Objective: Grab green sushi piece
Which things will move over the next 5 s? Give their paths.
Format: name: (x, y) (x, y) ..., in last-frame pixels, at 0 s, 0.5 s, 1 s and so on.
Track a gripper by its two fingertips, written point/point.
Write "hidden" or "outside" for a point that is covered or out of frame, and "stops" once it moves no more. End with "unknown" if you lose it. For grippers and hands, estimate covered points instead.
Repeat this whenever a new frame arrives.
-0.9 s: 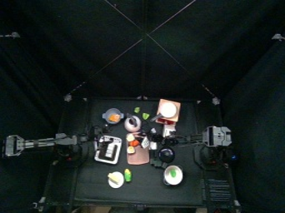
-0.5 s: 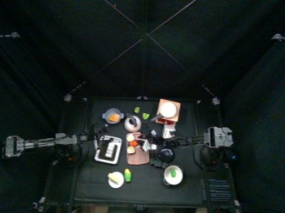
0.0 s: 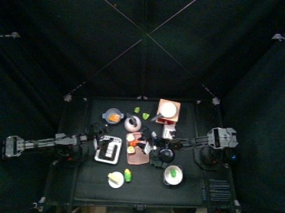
robot's right gripper: (135, 146)/(138, 139) (138, 156)/(141, 149) (143, 162)/(146, 154) (141, 152)/(146, 146) (142, 146)/(148, 141) (146, 141)/(153, 136) (148, 145)/(155, 139) (149, 147)/(156, 141) (149, 155)/(155, 146) (149, 166)/(152, 156) (150, 168)/(152, 158)

